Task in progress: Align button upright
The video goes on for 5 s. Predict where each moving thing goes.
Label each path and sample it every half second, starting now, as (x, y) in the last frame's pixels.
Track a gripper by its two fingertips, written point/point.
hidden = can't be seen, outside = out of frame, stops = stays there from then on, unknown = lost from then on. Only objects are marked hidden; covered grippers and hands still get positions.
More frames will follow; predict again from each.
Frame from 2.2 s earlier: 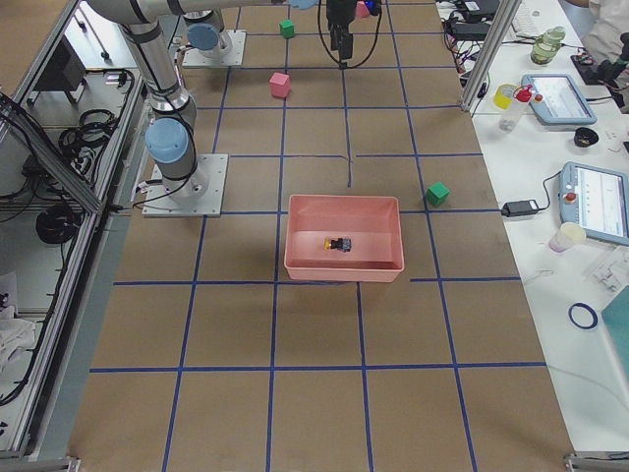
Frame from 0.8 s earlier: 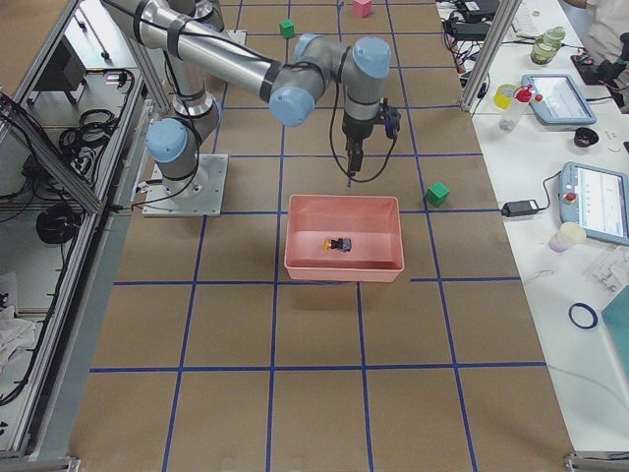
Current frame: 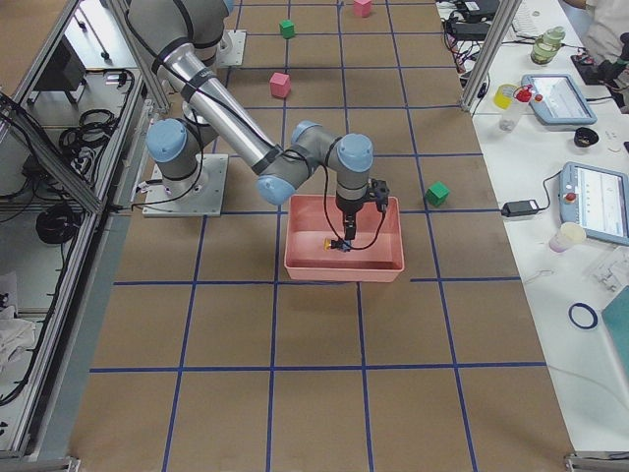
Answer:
robot's right gripper: (346, 215)/(348, 240) (342, 218)/(343, 243) (341, 219)/(342, 243) (341, 220)/(342, 244) (345, 224)/(346, 248) (349, 225)/(349, 249) (348, 226)/(348, 249) (347, 229)/(348, 247) (347, 238)/(347, 239) (348, 235)/(348, 235) (354, 223)/(355, 223)

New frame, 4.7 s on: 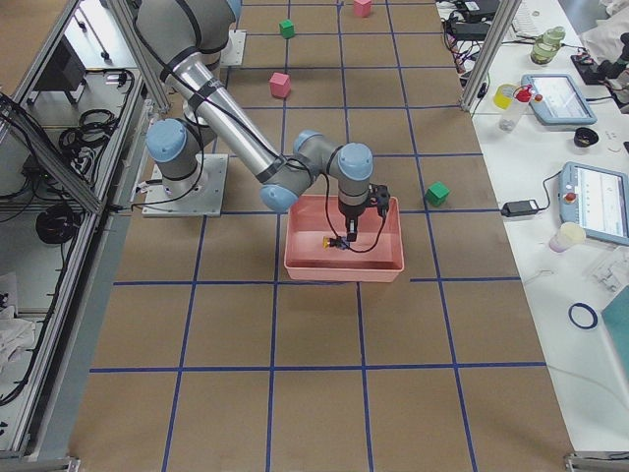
robot's right gripper: (351, 231)/(351, 231) (356, 221)/(356, 222) (354, 220)/(355, 229) (355, 222)/(356, 237) (353, 225)/(354, 241) (352, 221)/(353, 244) (353, 217)/(354, 242) (352, 216)/(352, 241) (348, 216)/(348, 241) (352, 219)/(353, 244) (353, 225)/(353, 250)

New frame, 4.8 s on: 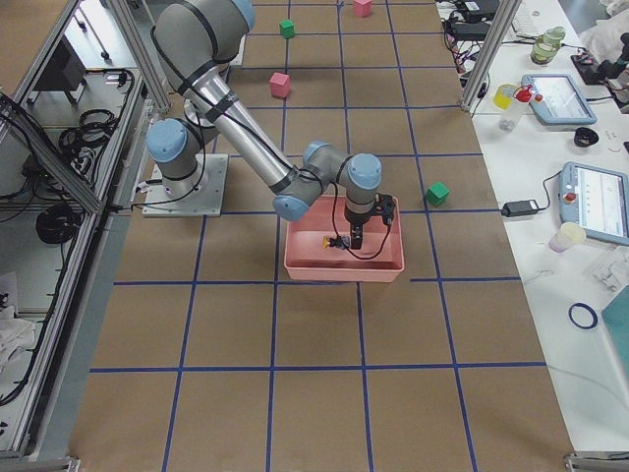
yellow-capped black push button: (336, 243) (337, 242) (337, 240) (336, 236) (341, 220) (348, 199) (355, 178) (358, 137) (356, 104) (349, 99) (340, 101)
robot's right gripper: (354, 224)/(354, 248) (350, 227)/(350, 251) (349, 227)/(349, 250) (345, 234)/(345, 245) (344, 230)/(345, 241) (346, 219)/(347, 230) (364, 186)/(366, 197) (368, 131)/(369, 140) (368, 101)/(368, 109) (353, 91)/(355, 98) (345, 96)/(347, 103)

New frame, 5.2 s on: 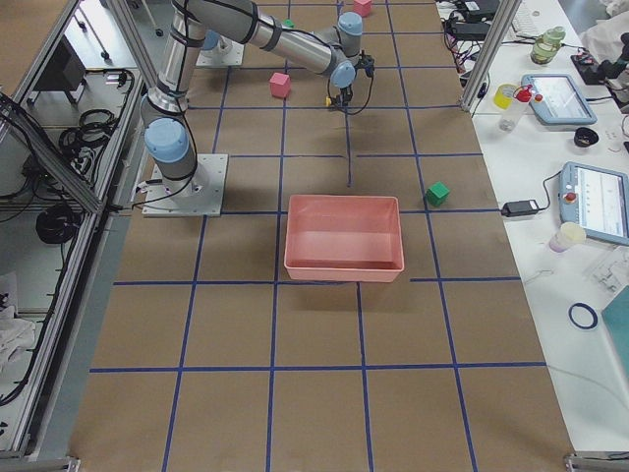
robot's left gripper: outside outside outside outside outside/(338, 4) (339, 17)/(343, 28) (331, 45)/(335, 56) (326, 64)/(329, 77) (325, 84)/(326, 97) (326, 93)/(326, 106) (328, 95)/(328, 108)
robot's right gripper: (343, 98)/(344, 105) (341, 97)/(343, 104) (347, 82)/(351, 96) (352, 75)/(356, 93) (337, 60)/(342, 79) stops

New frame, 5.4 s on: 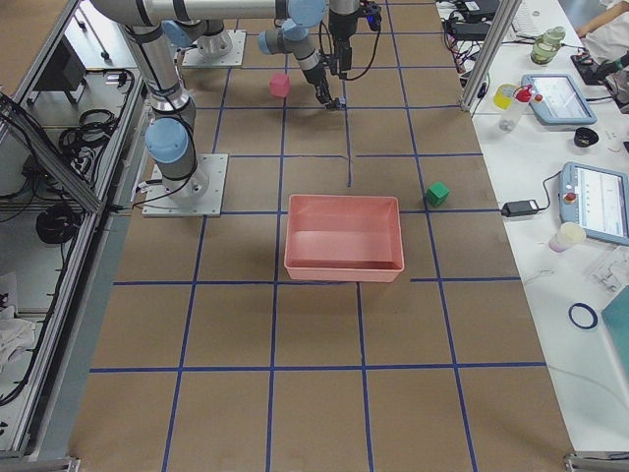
robot's left gripper: (330, 99)/(330, 107) (333, 99)/(333, 105) (337, 92)/(340, 98) (335, 92)/(340, 96) (333, 92)/(341, 94) (331, 91)/(339, 92) (329, 90)/(338, 91) (326, 94)/(335, 94) (324, 96)/(333, 97) (322, 93)/(339, 95) (335, 72)/(355, 73)

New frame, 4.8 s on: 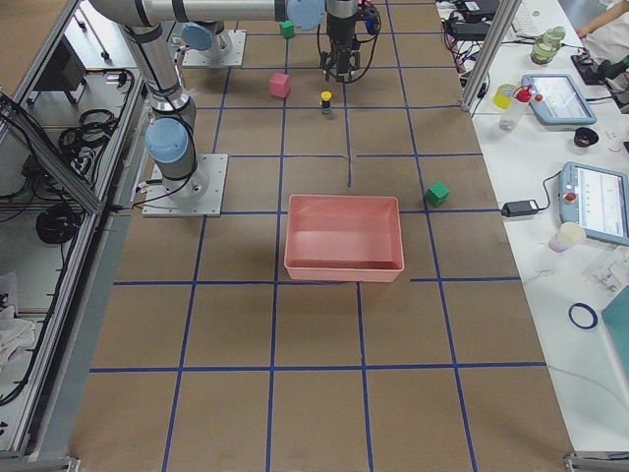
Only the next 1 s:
robot's left gripper: (328, 81)/(349, 82) (345, 47)/(360, 51) outside

